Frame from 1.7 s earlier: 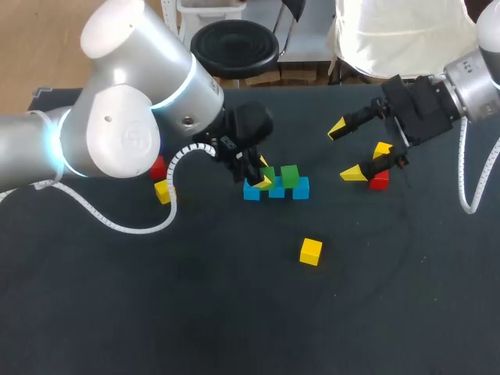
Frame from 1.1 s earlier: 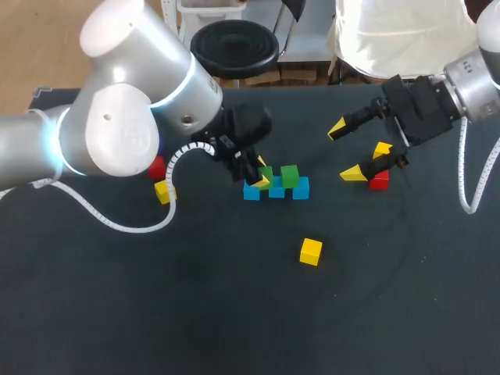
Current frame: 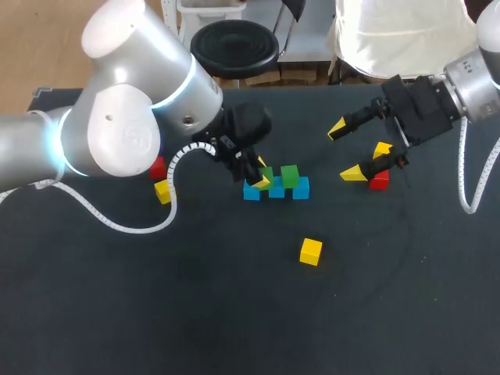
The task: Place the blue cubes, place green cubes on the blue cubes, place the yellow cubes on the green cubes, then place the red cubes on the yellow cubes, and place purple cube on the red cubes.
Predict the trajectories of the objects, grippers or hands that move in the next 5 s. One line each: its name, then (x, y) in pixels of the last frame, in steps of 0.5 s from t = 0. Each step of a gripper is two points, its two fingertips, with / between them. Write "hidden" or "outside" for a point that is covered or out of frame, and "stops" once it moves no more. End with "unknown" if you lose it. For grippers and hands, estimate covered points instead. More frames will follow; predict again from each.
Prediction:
robot's left gripper: (262, 171)/(264, 182) (262, 169)/(264, 181) (262, 169)/(264, 181) (262, 169)/(264, 181) (259, 156)/(266, 190) (249, 137)/(254, 170) (235, 129)/(241, 162) (223, 130)/(228, 163) stops
robot's right gripper: (342, 175)/(331, 138) (342, 175)/(331, 138) (342, 175)/(331, 138) (342, 175)/(331, 138) (342, 175)/(331, 138) (342, 175)/(331, 138) (342, 175)/(331, 138) (342, 175)/(331, 138) (342, 178)/(334, 142) (342, 216)/(340, 177) (335, 238)/(339, 194)

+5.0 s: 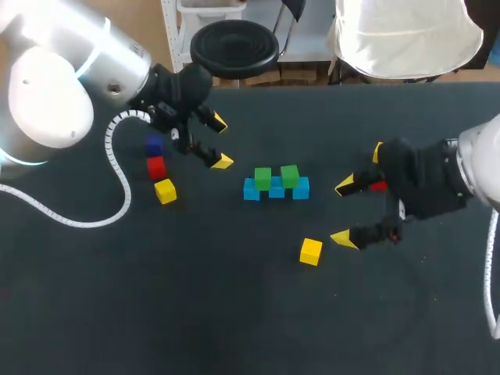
yellow cube: (311, 252) (311, 252) (311, 252) (311, 252) (311, 252) (313, 243) (318, 205) (314, 180) (308, 173) (301, 168) (291, 164)
robot's right gripper: (335, 238)/(339, 194) (338, 271)/(338, 231) (319, 275)/(323, 236) (315, 273)/(318, 233) (313, 270)/(316, 233) (312, 253)/(313, 239) (327, 211)/(326, 195) (313, 181)/(310, 166) (313, 181)/(311, 166) (301, 167)/(298, 152) (288, 166)/(287, 152)

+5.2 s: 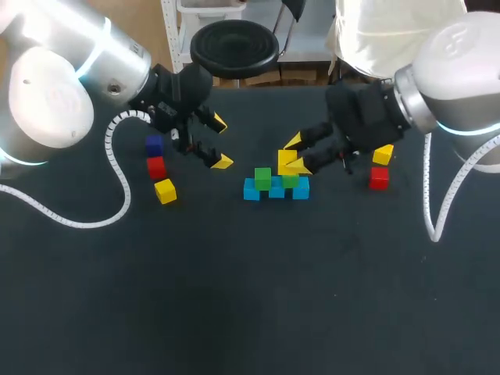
yellow cube: (287, 162) (284, 166) (281, 170) (281, 173) (282, 173) (280, 173) stops
robot's right gripper: (289, 167)/(288, 153) (283, 177)/(282, 164) (282, 171)/(281, 159) (284, 176)/(282, 164) (283, 176)/(281, 164) stops

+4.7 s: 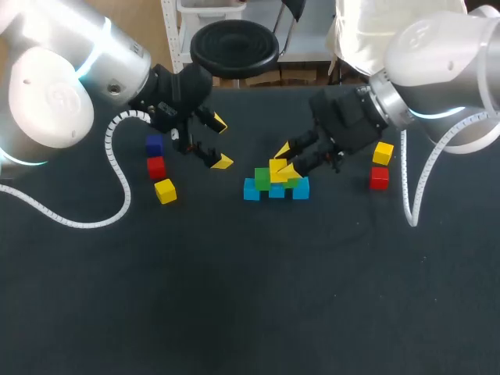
yellow cube: (278, 170) (279, 170) (279, 170) (280, 171) (279, 170) (279, 170) (278, 169) (277, 169) (278, 168) (289, 176) (307, 191)

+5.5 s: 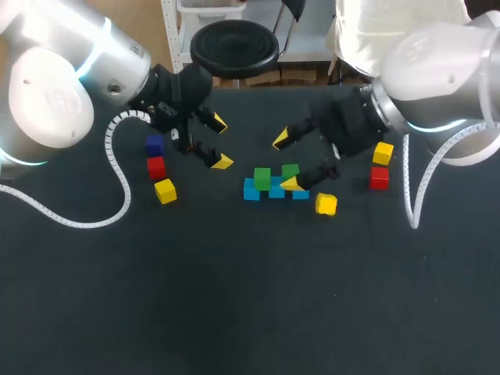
yellow cube: (326, 205) (327, 210) (327, 212) (327, 212) (329, 214) (330, 218) (332, 221) (332, 221) (333, 221) (332, 219) (330, 216)
robot's right gripper: (283, 185)/(277, 148) (313, 198)/(310, 157) (349, 228)/(339, 185) (346, 228)/(331, 188) (340, 228)/(322, 192) (339, 233)/(322, 199) (336, 227)/(326, 207) (343, 234)/(326, 198) (343, 236)/(326, 201) (336, 229)/(328, 211) (331, 220)/(327, 207)

